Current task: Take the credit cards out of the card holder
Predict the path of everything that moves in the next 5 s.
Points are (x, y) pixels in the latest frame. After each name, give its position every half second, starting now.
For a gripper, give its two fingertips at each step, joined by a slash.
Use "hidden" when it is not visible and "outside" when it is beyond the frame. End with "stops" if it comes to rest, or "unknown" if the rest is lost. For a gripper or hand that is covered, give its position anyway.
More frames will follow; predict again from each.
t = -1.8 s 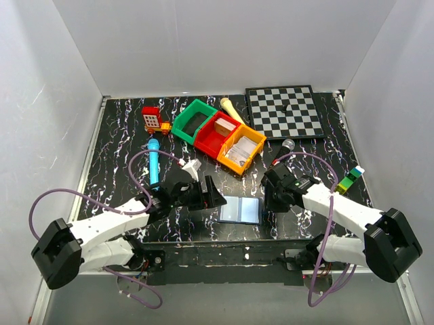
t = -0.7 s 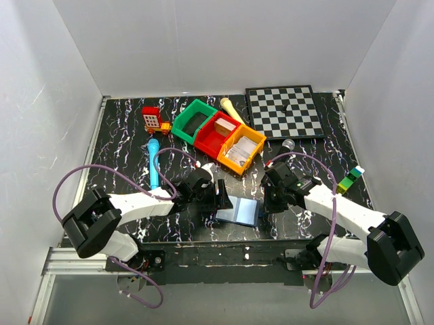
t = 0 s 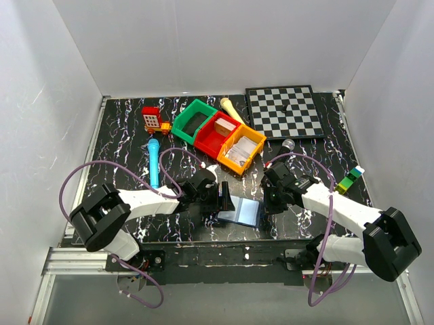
robot's left gripper: (222, 209)/(235, 209) (229, 210)/(241, 211) (240, 209)/(251, 213) (243, 210)/(255, 216) (244, 211)/(257, 218) (229, 203)/(246, 212) (234, 206)/(253, 219) (234, 206)/(253, 220) (234, 208)/(252, 223) (228, 205)/(247, 218) (226, 198)/(247, 210)

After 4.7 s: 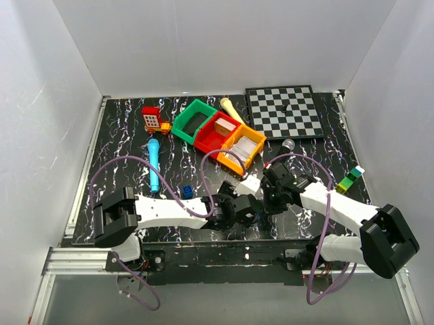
robot's left gripper: (228, 200)/(248, 212) (232, 200)/(251, 214) (234, 206)/(251, 224) (231, 204)/(248, 220) (233, 201)/(251, 217) (233, 203)/(252, 219) (232, 202)/(249, 218) (223, 193)/(242, 206) (212, 185)/(232, 194) (222, 186)/(236, 191) (225, 192)/(236, 196)

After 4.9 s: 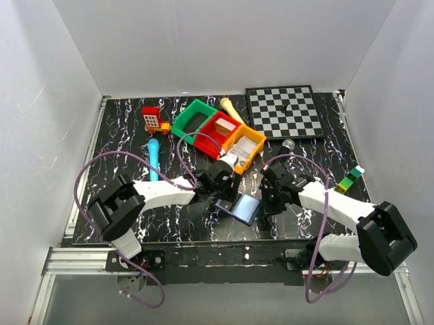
robot's left gripper: (225, 190)/(237, 194) (222, 199)/(228, 201) (207, 204)/(222, 206) (211, 198)/(225, 200) (228, 204)/(230, 205) stops
robot's right gripper: (262, 215)/(262, 215) (261, 212)/(261, 212) (262, 203)/(263, 202) (253, 197)/(264, 194) (236, 205)/(245, 205) (235, 206)/(242, 207) (237, 206)/(243, 208) stops

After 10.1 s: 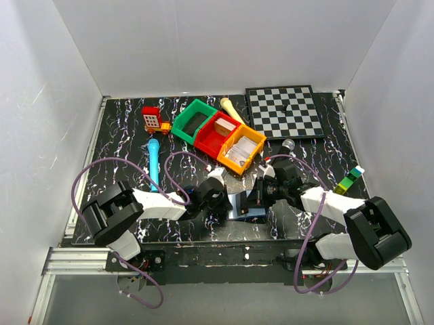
black credit card: (242, 203) (244, 201) (248, 193) (245, 194) (233, 214) (228, 218) (226, 217) (223, 209) (220, 199) (219, 196) (223, 203)
robot's left gripper: (232, 208)/(232, 208) (231, 208)/(231, 208) (221, 205)/(232, 207) (214, 176)/(230, 181) (212, 183)/(218, 202) (223, 203)/(223, 218) (224, 213)/(224, 213) (219, 204)/(219, 204) (216, 194)/(216, 194) (215, 189)/(215, 192) (209, 167)/(211, 181)
robot's right gripper: (242, 205)/(243, 205) (246, 201)/(246, 201) (248, 197)/(248, 197) (252, 186)/(252, 186) (235, 219)/(235, 219) (229, 220)/(229, 220) (227, 219)/(227, 219) (234, 208)/(239, 196) (227, 200)/(231, 191) (226, 195)/(226, 195) (231, 202)/(231, 202)

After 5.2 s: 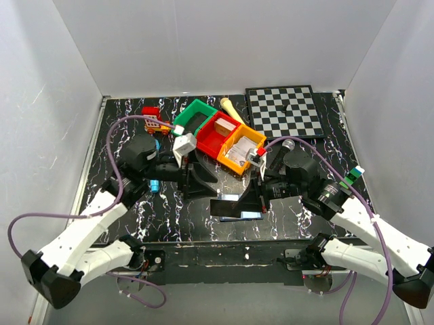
black credit card: (225, 209) (224, 209) (224, 209) (224, 208) (215, 195) (200, 172) (191, 161) (185, 160) (179, 159) (175, 172) (173, 181)
robot's left gripper: (217, 182)/(217, 192) (225, 194)/(223, 204) (232, 198)/(231, 202) (231, 202)/(231, 202) (220, 191)/(220, 191) (206, 161)/(206, 161) (203, 141)/(203, 141) (202, 141)/(202, 141) (176, 152)/(176, 152) (175, 173)/(175, 173) (172, 176)/(172, 176)
robot's right gripper: (233, 208)/(233, 208) (232, 208)/(232, 208) (232, 209)/(232, 209) (232, 208)/(232, 208) (236, 213)/(241, 197) (246, 203)/(257, 189) (248, 208)/(258, 195) (242, 178)/(264, 176) (219, 138)/(240, 143) (218, 141)/(237, 147) (218, 139)/(234, 145)

